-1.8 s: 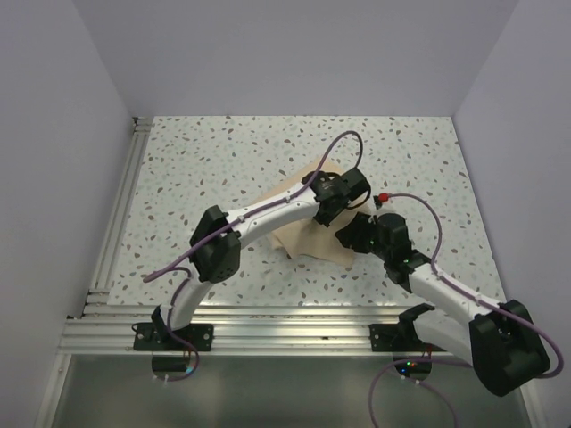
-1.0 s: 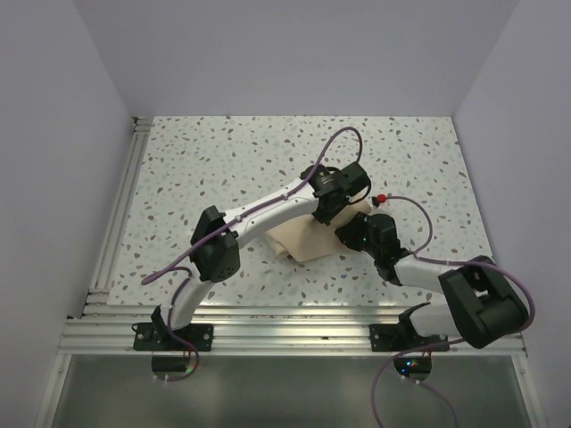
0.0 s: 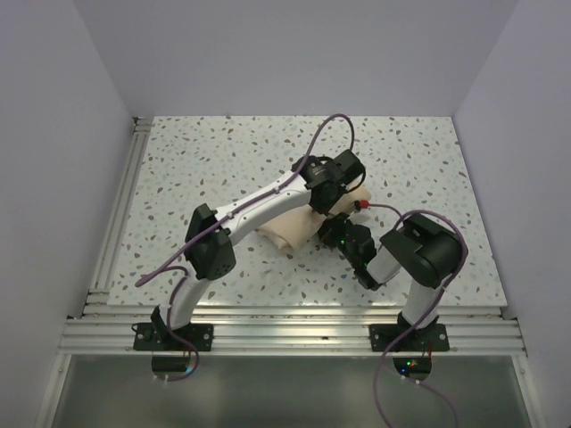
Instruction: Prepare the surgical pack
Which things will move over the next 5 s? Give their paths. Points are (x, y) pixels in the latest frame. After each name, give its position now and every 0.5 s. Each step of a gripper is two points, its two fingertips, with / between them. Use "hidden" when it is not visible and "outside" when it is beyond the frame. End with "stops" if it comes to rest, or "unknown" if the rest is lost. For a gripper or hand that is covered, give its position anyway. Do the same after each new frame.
robot's right gripper: (315, 221)/(315, 221) (333, 210)/(333, 210) (352, 214)/(352, 214) (359, 208)/(359, 208) (357, 203)/(357, 203) (347, 206)/(347, 206) (341, 220)/(341, 220) (337, 225)/(338, 225) (331, 215)/(331, 215) stops

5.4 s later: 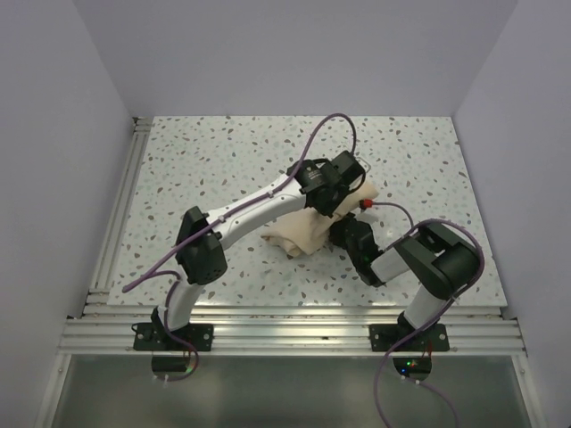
beige cloth-wrapped pack: (318, 214) (323, 219) (328, 225) (328, 229) (326, 229) stops
robot's left gripper: (324, 207)/(325, 208) (337, 220)/(338, 221) (341, 235)/(342, 236) (336, 239)/(340, 242) (328, 230)/(346, 247) (313, 244)/(329, 266) (312, 242)/(331, 266) (310, 241)/(328, 263) (310, 248)/(325, 271) (306, 250)/(322, 275) (295, 215)/(319, 237)
robot's right gripper: (330, 223)/(330, 223) (336, 226)/(336, 226) (345, 238)/(345, 238) (366, 242)/(367, 243) (362, 222)/(386, 237) (351, 223)/(374, 240) (345, 229)/(367, 249) (347, 223)/(365, 237) (355, 214)/(378, 224) (362, 202)/(388, 215) (382, 204)/(403, 218)

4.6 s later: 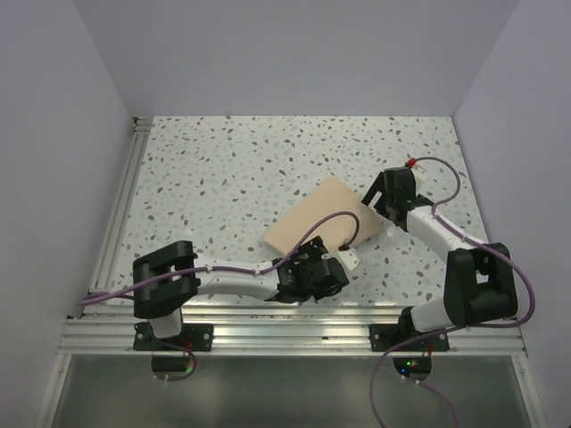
robot's left gripper: (306, 251)/(323, 277) (286, 193)/(311, 209) (297, 183)/(302, 186) (315, 191)/(317, 193) (317, 192)/(320, 194) (278, 191)/(283, 193) (259, 214)/(266, 216) (265, 220)/(271, 221) (267, 225)/(273, 226) (273, 229)/(278, 229) (274, 235)/(279, 235)
robot's right gripper: (369, 200)/(394, 215) (387, 216)/(401, 226) (381, 244)/(384, 246) (375, 239)/(375, 239) (373, 231)/(375, 233) (347, 255)/(353, 257) (325, 279)/(346, 274) (308, 291)/(326, 279) (304, 286)/(321, 277) (313, 282)/(318, 281) (302, 288)/(321, 285)

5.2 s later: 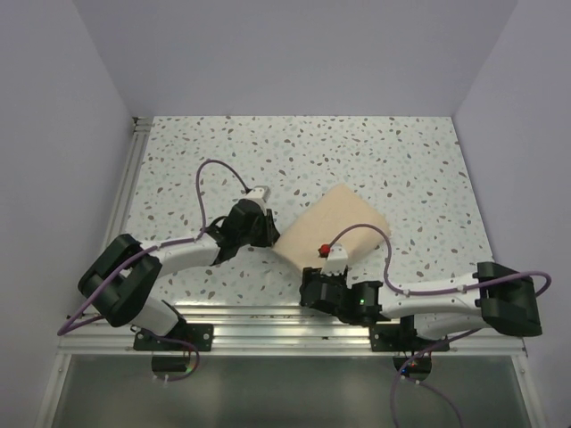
beige cloth-wrapped pack: (331, 232) (331, 232) (332, 230) (335, 222) (339, 216) stops
robot's left gripper: (274, 235)/(279, 235) (276, 233)/(281, 234) (274, 234)/(279, 234) (272, 233)/(277, 233) (269, 222)/(275, 222) (270, 212)/(278, 212) (280, 210)/(288, 211) (275, 209)/(284, 210) (268, 195)/(278, 196) (291, 196)/(301, 198) (323, 207)/(330, 209)
robot's right gripper: (300, 289)/(322, 286) (299, 294)/(323, 292) (308, 284)/(318, 285) (316, 273)/(323, 275) (303, 258)/(331, 264) (308, 262)/(338, 265) (309, 260)/(330, 266) (307, 262)/(337, 268) (322, 257)/(354, 258) (337, 189)/(361, 200) (340, 163)/(345, 169)

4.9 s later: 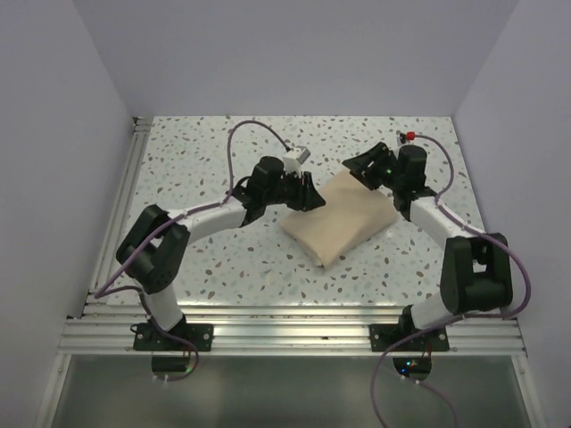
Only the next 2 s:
robot's left gripper: (317, 200)/(325, 202) (327, 220)/(333, 223) (319, 223)/(328, 227) (272, 195)/(299, 205) (224, 228)/(251, 232)
robot's right gripper: (344, 162)/(350, 171) (338, 166)/(340, 171) (337, 164)/(341, 172) (355, 161)/(376, 166) (367, 215)/(392, 218)

